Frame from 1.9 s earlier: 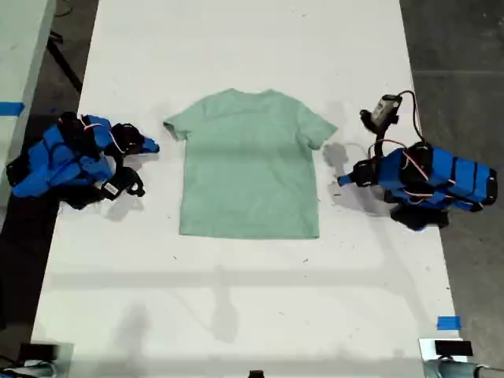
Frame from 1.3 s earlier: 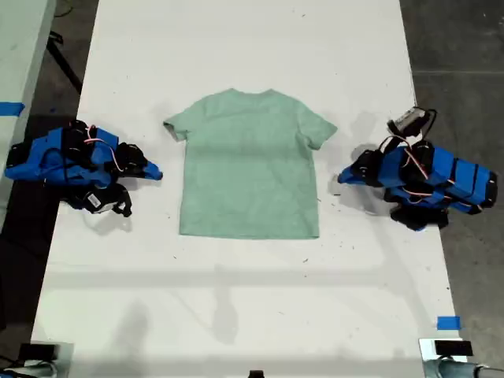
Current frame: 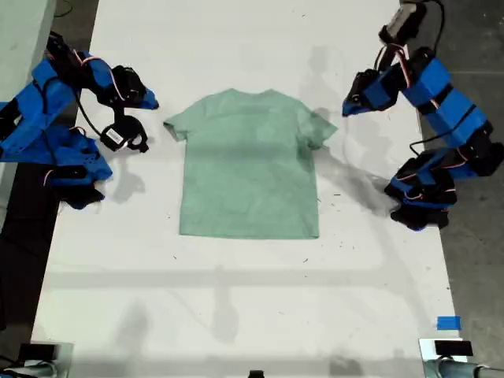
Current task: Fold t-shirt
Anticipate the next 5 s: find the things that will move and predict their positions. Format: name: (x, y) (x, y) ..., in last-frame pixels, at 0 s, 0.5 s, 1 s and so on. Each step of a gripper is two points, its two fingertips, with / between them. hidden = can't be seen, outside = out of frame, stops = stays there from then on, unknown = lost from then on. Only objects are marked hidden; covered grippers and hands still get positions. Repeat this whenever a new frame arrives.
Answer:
robot's left gripper: (154, 106)/(154, 106) (152, 99)/(166, 95) (156, 99)/(170, 95) (156, 102)/(170, 98) (156, 103)/(170, 100) (156, 105)/(170, 102) (157, 106)/(170, 103) (157, 108)/(171, 106) (164, 112)/(179, 109) (177, 118)/(194, 117) (178, 121)/(180, 121)
robot's right gripper: (349, 110)/(349, 110) (353, 96)/(334, 88) (353, 113)/(329, 108) (341, 126)/(323, 123) (339, 126)/(337, 126) (335, 108)/(335, 108) (283, 106)/(282, 106) (267, 125)/(266, 124) (281, 116)/(260, 110) (291, 114)/(273, 110) (304, 123)/(288, 119)

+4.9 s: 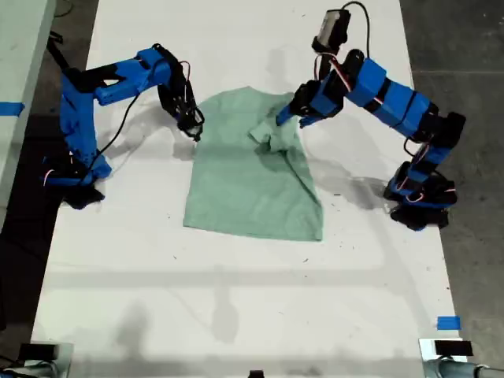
green t-shirt: (250, 166) (232, 156) (230, 154) (233, 157) (234, 157) (234, 157) (234, 157) (234, 157) (240, 155) stops
robot's left gripper: (178, 122)/(187, 121) (172, 94)/(173, 94) (188, 87)/(189, 87) (227, 101)/(229, 100) (232, 101)/(246, 98) (191, 101)/(207, 101) (180, 153)/(195, 158) (171, 161)/(186, 165) stops
robot's right gripper: (302, 123)/(285, 119) (314, 126)/(299, 122) (318, 127)/(304, 122) (323, 137)/(310, 133) (322, 140)/(309, 136) (325, 141)/(313, 136) (311, 168)/(288, 168) (309, 186)/(286, 189) (306, 190)/(302, 191) (311, 187)/(311, 187) (268, 190)/(268, 190)

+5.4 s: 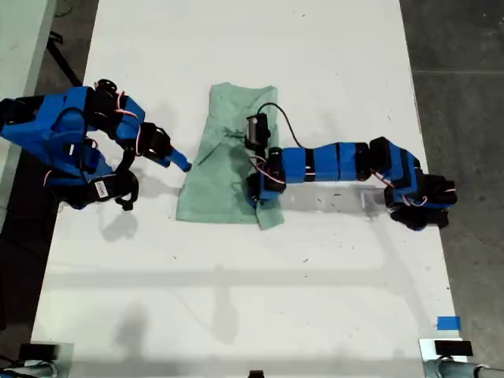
green t-shirt: (235, 156) (235, 156) (235, 156) (235, 156) (235, 156) (235, 156) (235, 156) (235, 156) (232, 158) (223, 159) (228, 160)
robot's left gripper: (169, 165)/(182, 168) (163, 171)/(177, 174) (164, 178)/(178, 181) (165, 178)/(179, 181) (165, 178)/(178, 181) (164, 180)/(178, 183) (171, 188)/(185, 190) (169, 197)/(183, 199) (178, 205)/(178, 205) (158, 186)/(159, 186) (198, 195)/(198, 195)
robot's right gripper: (261, 202)/(258, 202) (273, 175)/(255, 177) (277, 167)/(261, 169) (279, 169)/(275, 170) (277, 168)/(277, 168) (267, 172)/(267, 172) (288, 148)/(288, 148) (289, 149)/(289, 149) (290, 151)/(290, 151) stops

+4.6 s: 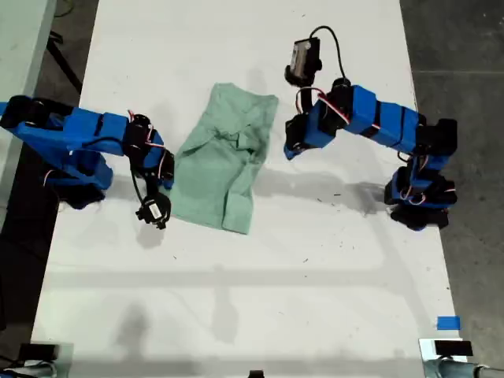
green t-shirt: (221, 159) (230, 160) (233, 162) (233, 162) (233, 162) (233, 162) (233, 162) (235, 162) (235, 169) (233, 166) (237, 149)
robot's left gripper: (164, 186)/(164, 186) (203, 202)/(203, 202) (212, 210)/(228, 217) (156, 166)/(173, 171) (171, 194)/(185, 199) (188, 213)/(204, 219) (193, 221)/(207, 227) (199, 225)/(199, 225) (197, 234)/(198, 235) (198, 219)/(199, 220) (205, 148)/(206, 148)
robot's right gripper: (291, 152)/(291, 152) (292, 153)/(292, 153) (296, 153)/(296, 153) (299, 150)/(299, 150) (287, 188)/(268, 191) (278, 212)/(260, 217) (267, 217)/(251, 222) (263, 225)/(261, 225) (270, 232)/(268, 232) (260, 207)/(258, 207) (263, 152)/(261, 152)

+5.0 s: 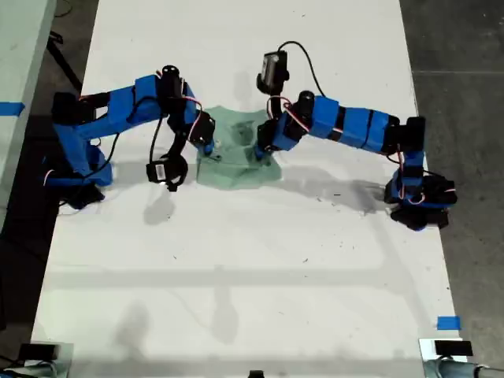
robot's left gripper: (205, 148)/(206, 148) (210, 118)/(211, 118) (195, 90)/(214, 90) (158, 98)/(169, 96) (155, 155)/(155, 155) (156, 158)/(156, 158) stops
robot's right gripper: (263, 152)/(261, 152) (262, 122)/(261, 122) (288, 104)/(270, 101) (337, 103)/(332, 102) (344, 162)/(344, 162) (275, 150)/(275, 150) (252, 154)/(252, 154) (251, 148)/(251, 148) (243, 125)/(243, 125) (276, 71)/(276, 71) (271, 90)/(271, 90)

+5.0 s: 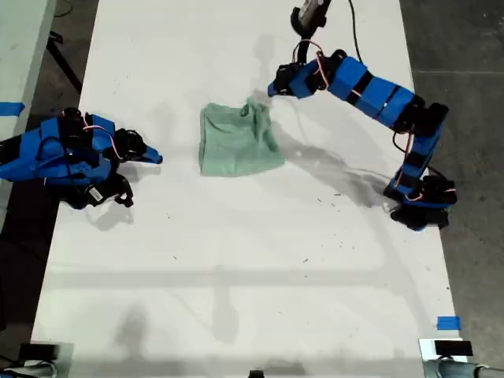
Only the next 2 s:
green t-shirt: (239, 140) (239, 140) (239, 140) (239, 137) (239, 125)
robot's right gripper: (271, 90)/(271, 90) (266, 140)/(266, 140) (257, 142)/(257, 142) (243, 130)/(243, 130) (243, 94)/(243, 94)

